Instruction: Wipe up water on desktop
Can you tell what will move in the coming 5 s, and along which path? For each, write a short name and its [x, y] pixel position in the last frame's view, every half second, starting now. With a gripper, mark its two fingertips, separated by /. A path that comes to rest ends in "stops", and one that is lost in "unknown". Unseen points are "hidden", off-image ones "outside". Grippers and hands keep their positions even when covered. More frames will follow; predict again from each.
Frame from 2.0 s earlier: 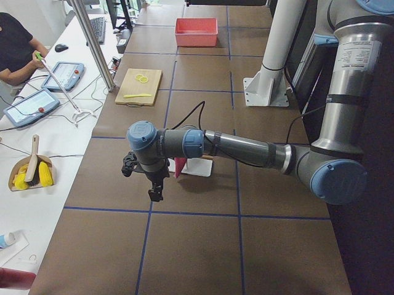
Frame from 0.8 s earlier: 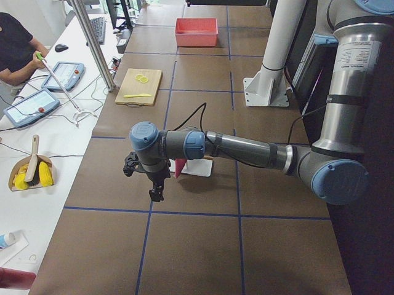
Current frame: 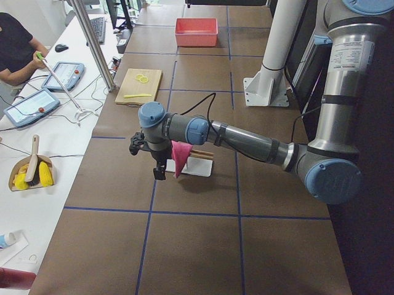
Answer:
pink cloth: [180, 156] [180, 156] [179, 156] [178, 154] [175, 143] [173, 122] [182, 94] [185, 86] [187, 82] [189, 77] [192, 74]
left gripper: [156, 179]/[163, 179] [171, 160]/[176, 160] [176, 154]/[180, 155] [178, 149]/[181, 149] [176, 136]/[178, 136] [174, 114]/[177, 114] [183, 87]/[186, 87] [186, 79]/[189, 79] [188, 75]/[190, 75] [189, 71]/[192, 71] [192, 68]/[195, 68]
right gripper: [187, 8]/[190, 8] [187, 9]/[190, 9] [187, 10]/[190, 10] [188, 11]/[191, 11] [188, 14]/[191, 14] [187, 21]/[190, 21] [189, 31]/[192, 31] [193, 37]/[196, 37] [196, 43]/[199, 44] [200, 49]/[202, 50] [202, 56]/[205, 57]

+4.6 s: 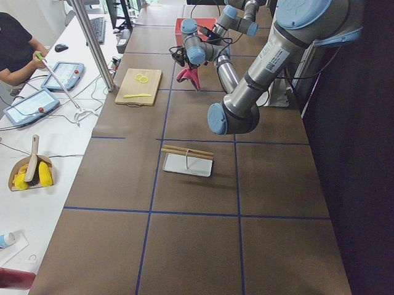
pink cloth: [190, 76] [193, 74] [195, 71] [197, 70] [198, 71] hidden hidden hidden hidden hidden [206, 72]
left gripper: [190, 70]/[192, 70] [193, 68]/[196, 68] [196, 65]/[199, 65] [198, 64]/[201, 64] [198, 64]/[201, 64] [194, 66]/[198, 66] [187, 69]/[192, 69] [180, 73]/[186, 72] [170, 79]/[175, 77] [160, 97]/[165, 96] [154, 118]/[159, 117]
right gripper: [201, 50]/[203, 52] [203, 57]/[205, 58] [205, 64]/[208, 65] [205, 67]/[208, 69] [203, 67]/[206, 68] [203, 65]/[206, 66] [205, 61]/[207, 62] [206, 58]/[209, 58] [205, 60]/[208, 60] [203, 68]/[205, 68] [203, 68]/[205, 68]

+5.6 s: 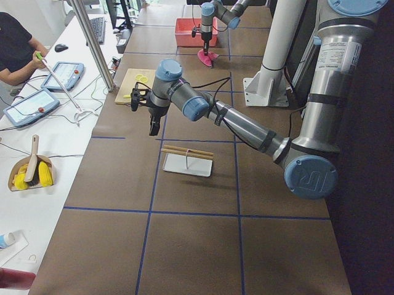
pink cloth: [207, 58] [207, 67] [207, 75] [200, 56] [193, 36] [193, 27] [196, 22] [196, 28] [196, 33] stops
left gripper: [151, 136]/[156, 135] [154, 150]/[158, 150] [156, 164]/[160, 166] [157, 170]/[162, 171] [158, 175]/[164, 176] [158, 176]/[165, 177] [158, 176]/[165, 177] [159, 176]/[166, 177] [159, 182]/[166, 183] [159, 193]/[166, 195] [161, 203]/[168, 204]
right gripper: [205, 55]/[207, 55] [204, 64]/[207, 64] [204, 73]/[206, 73] [198, 53]/[200, 53] [192, 32]/[194, 32] [193, 23]/[195, 23] [195, 17]/[197, 17] [194, 16]/[196, 16] [193, 17]/[196, 17] outside outside

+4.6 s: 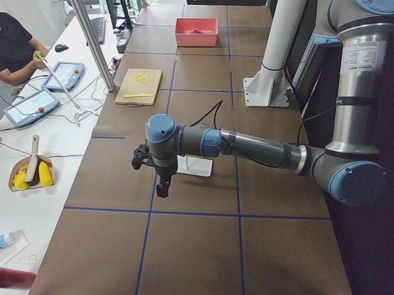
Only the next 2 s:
left gripper: [159, 196]/[166, 197] [162, 205]/[169, 206] [164, 213]/[171, 214] [164, 217]/[171, 218] [161, 213]/[168, 214]

